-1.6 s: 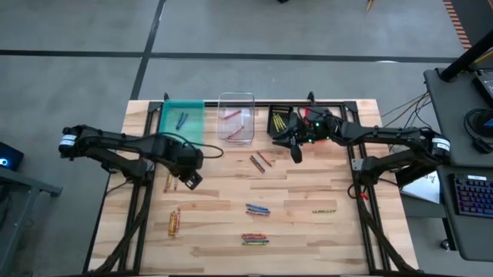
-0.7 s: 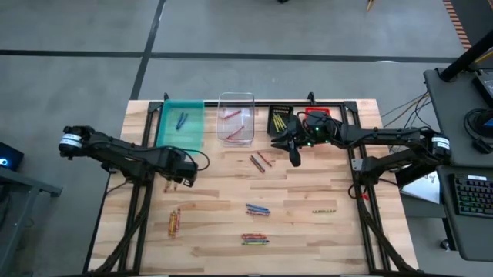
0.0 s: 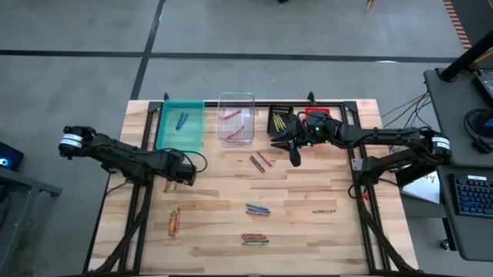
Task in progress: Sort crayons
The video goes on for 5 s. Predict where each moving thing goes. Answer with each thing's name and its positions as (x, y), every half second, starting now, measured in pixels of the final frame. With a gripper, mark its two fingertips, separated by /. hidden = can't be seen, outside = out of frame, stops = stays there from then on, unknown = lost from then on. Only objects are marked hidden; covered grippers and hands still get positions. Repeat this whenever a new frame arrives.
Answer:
pink crayon: (176, 180) (176, 180) (176, 180) hidden hidden hidden hidden hidden hidden (235, 121) (235, 121)
robot's left gripper: (175, 174)/(180, 176) (176, 174)/(181, 176) (180, 175)/(181, 175) (192, 172)/(192, 172) (215, 143)/(215, 143) (228, 115)/(228, 115) (233, 110)/(233, 110) (234, 111)/(235, 112) (234, 110)/(236, 113) (238, 112)/(239, 115) (236, 135)/(238, 138)
robot's right gripper: (270, 145)/(270, 142) (270, 144)/(271, 141) (270, 143)/(271, 140) (271, 144)/(271, 141) (273, 150)/(273, 147) (275, 158)/(275, 155) (280, 166)/(280, 163) (280, 168)/(279, 165) (279, 163)/(278, 160) (274, 157)/(274, 155) (272, 166)/(272, 164)

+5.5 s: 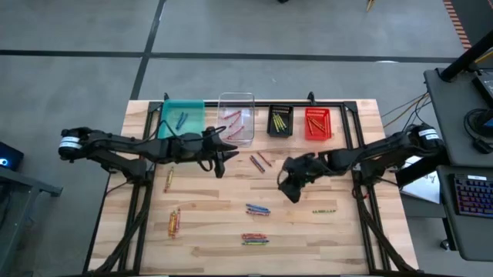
yellow crayon: (324, 211) (324, 211) (324, 211) (324, 211) (324, 211) hidden hidden hidden hidden (280, 124) (280, 124)
robot's left gripper: (237, 148)/(238, 152) (237, 153)/(238, 156) (238, 169)/(238, 172) stops
robot's right gripper: (278, 189)/(279, 187) (291, 216)/(292, 214) (322, 221)/(322, 218) (325, 209)/(326, 206) (324, 212)/(324, 209) (325, 212)/(325, 209) (320, 208)/(320, 208) (287, 183)/(287, 183) (271, 131)/(272, 131) (272, 117)/(272, 117) (282, 116)/(282, 116)

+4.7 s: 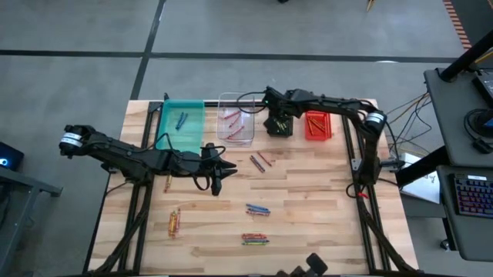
robot's left gripper: (236, 167)/(237, 170) (237, 166)/(238, 169) (237, 166)/(238, 169) (233, 168)/(234, 171) (213, 171)/(215, 174) (199, 202)/(202, 204) (182, 207)/(185, 209) (176, 208)/(182, 211) (176, 209)/(182, 212) (179, 210)/(182, 212) (187, 211)/(187, 211)
robot's right gripper: (280, 116)/(280, 116) (281, 116)/(282, 115) (279, 118)/(282, 115) (278, 113)/(280, 110) (274, 116)/(276, 113) (270, 127)/(272, 124) (269, 129)/(270, 127) stops

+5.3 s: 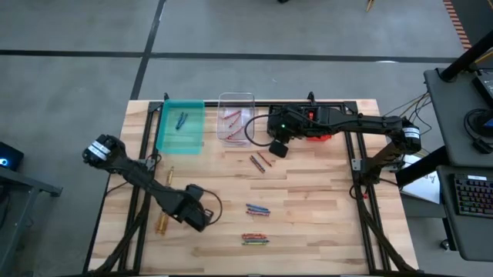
robot's left gripper: (195, 209)/(195, 209) (216, 177)/(216, 177) (232, 140)/(232, 140) (239, 105)/(239, 105) (241, 103)/(241, 103) (240, 108)/(241, 109) (243, 107)/(244, 109) (246, 119)/(248, 122) (237, 151)/(237, 155) (237, 177)/(237, 181) (246, 188)/(246, 193)
robot's right gripper: (273, 133)/(274, 130) (283, 144)/(283, 141) (287, 149)/(288, 147) (286, 151)/(287, 148) (286, 151)/(287, 149) (287, 153)/(288, 150) (284, 153)/(286, 151) (278, 154)/(279, 152) (272, 158)/(273, 156) (271, 176)/(271, 174) (273, 193)/(273, 190)

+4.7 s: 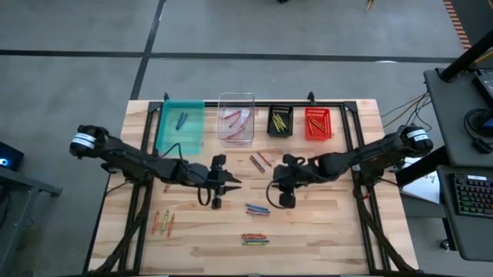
blue crayon: (257, 207) (257, 207) (257, 207) (257, 207) (257, 207) (256, 205) (256, 203) (250, 195) (224, 168) (188, 118) hidden
robot's left gripper: (241, 183)/(241, 187) (250, 193)/(249, 201) (251, 199)/(250, 206) (251, 201)/(249, 208) (250, 200)/(248, 207) (251, 201)/(250, 206) (250, 202)/(250, 203) (245, 198)/(245, 198) (219, 169)/(219, 169) (183, 127)/(183, 127) (178, 125)/(178, 125)
robot's right gripper: (272, 186)/(272, 183) (273, 195)/(273, 192) stops

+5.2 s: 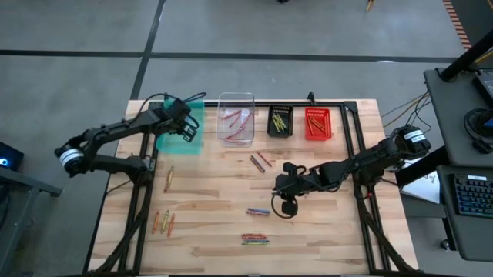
robot's left gripper: (181, 125)/(181, 125) (177, 123)/(180, 125) (191, 126)/(194, 128) (208, 142)/(210, 146) (203, 169)/(205, 172) (185, 198)/(188, 200) (174, 215)/(178, 218) (172, 220)/(178, 224) (170, 220)/(176, 223) (175, 221)/(178, 223) (198, 216)/(198, 216)
robot's right gripper: (273, 194)/(273, 191) (273, 193)/(273, 191) (270, 186)/(270, 184) (264, 175)/(264, 172) (263, 174)/(264, 172) (264, 175)/(265, 172) (264, 175)/(265, 172) (264, 175)/(265, 172) (264, 178)/(265, 175) (265, 183)/(265, 180) (268, 184)/(268, 182)

